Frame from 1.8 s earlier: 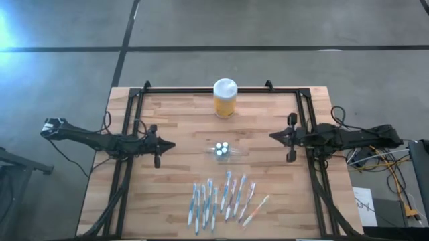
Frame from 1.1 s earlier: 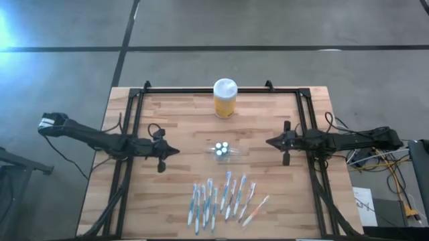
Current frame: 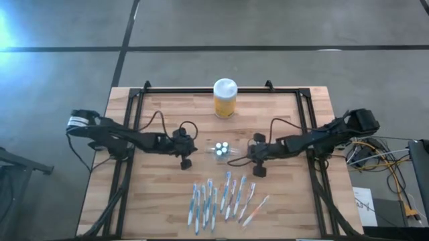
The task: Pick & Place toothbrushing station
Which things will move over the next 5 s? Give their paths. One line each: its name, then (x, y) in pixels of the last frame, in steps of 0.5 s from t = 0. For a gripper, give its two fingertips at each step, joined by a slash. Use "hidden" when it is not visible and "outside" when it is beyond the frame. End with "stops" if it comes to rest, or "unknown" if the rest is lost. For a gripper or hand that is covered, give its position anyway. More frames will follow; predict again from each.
robot's left gripper: (198, 149)/(198, 149) (204, 153)/(204, 153) (204, 151)/(204, 151) (203, 149)/(203, 150) (203, 149)/(203, 150) (203, 150)/(203, 151) (201, 152)/(201, 153) (196, 150)/(196, 150) (182, 140)/(182, 140) (178, 144)/(178, 144) (173, 150)/(173, 150)
robot's right gripper: (245, 157)/(245, 157) (241, 153)/(241, 153) (239, 148)/(239, 148) (239, 150)/(239, 150) (239, 151)/(239, 151) (239, 151)/(239, 151) (242, 151)/(242, 151) (242, 156)/(242, 156) (262, 144)/(262, 144) (273, 135)/(273, 135) (271, 139)/(271, 138)

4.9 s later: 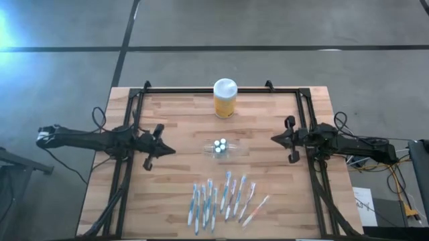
blue toothbrush: (192, 204) (192, 204) (192, 204) (192, 204) (192, 204) (192, 204) (191, 204) (186, 204) (183, 204) (182, 204) hidden
robot's left gripper: (174, 150)/(174, 150) (177, 139)/(177, 139) (185, 149)/(185, 149) (194, 189)/(195, 190) (189, 193)/(195, 201) (190, 190)/(198, 199) (187, 189)/(193, 198) (186, 191)/(189, 196) (187, 194)/(188, 195) (187, 191)/(191, 197) (185, 191)/(192, 200)

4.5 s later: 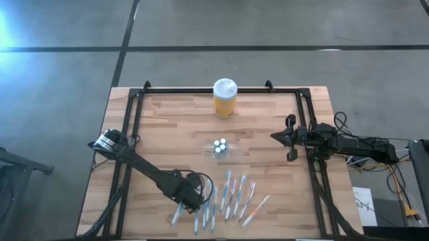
blue toothbrush: (182, 204) hidden hidden hidden (193, 154) (194, 136) (204, 139) (210, 139) stops
robot's left gripper: (187, 191)/(191, 197) (185, 191)/(192, 200) (186, 194)/(187, 194) (198, 167)/(198, 167) (194, 145)/(194, 145) (193, 131)/(193, 131) (205, 135)/(205, 135) (211, 133)/(211, 133) (211, 130)/(211, 130) (211, 132)/(212, 135) (211, 132)/(212, 140)

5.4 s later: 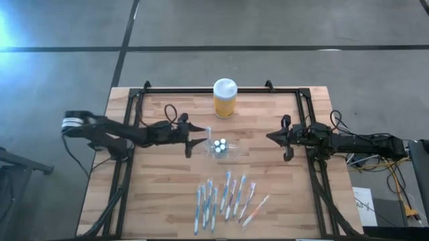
robot's left gripper: (206, 128)/(207, 137) (189, 135)/(190, 138) (185, 155)/(185, 155) (184, 151)/(184, 151) (179, 135)/(179, 135) (179, 136)/(179, 137) (179, 136)/(179, 137) (179, 140)/(178, 141) stops
robot's right gripper: (266, 135)/(266, 135) (266, 136)/(266, 135) (266, 139)/(266, 139) (267, 139)/(267, 139) (267, 143)/(267, 142) (269, 171)/(269, 171) (277, 204)/(277, 204) (267, 217)/(267, 217) (255, 214)/(255, 214) (261, 217)/(261, 217) (265, 194)/(265, 194)

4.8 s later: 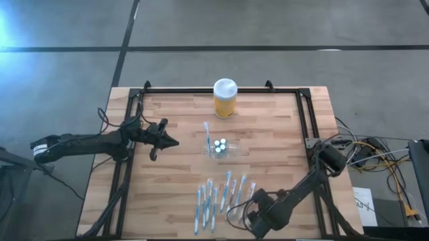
orange toothbrush: (254, 208) (253, 206) (252, 205) (252, 205) (253, 205) (256, 204) (261, 202) (249, 171) (242, 140) (238, 138) (234, 137)
robot's right gripper: (266, 205)/(266, 205) (262, 179)/(262, 179) (261, 193)/(262, 193) (251, 202)/(260, 198) (251, 201)/(260, 196) (255, 198)/(260, 195) (258, 197)/(258, 197) (245, 170)/(245, 170) (242, 137)/(242, 137) (228, 136)/(228, 135) (223, 137)/(223, 137)

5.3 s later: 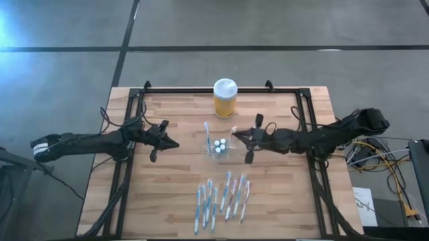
robot's left gripper: (179, 144)/(179, 145) (179, 144)/(179, 145) (179, 144)/(179, 144) (179, 144)/(179, 145) (179, 149)/(179, 149) (183, 158)/(183, 158) (190, 157)/(190, 157) (190, 185)/(190, 185) (191, 198)/(194, 203) (194, 197)/(200, 204) (196, 199)/(203, 207)
robot's right gripper: (232, 133)/(232, 133) (234, 135)/(234, 135) (233, 135)/(233, 135) (232, 138)/(235, 133) (242, 139)/(242, 134) (257, 141)/(257, 141) stops

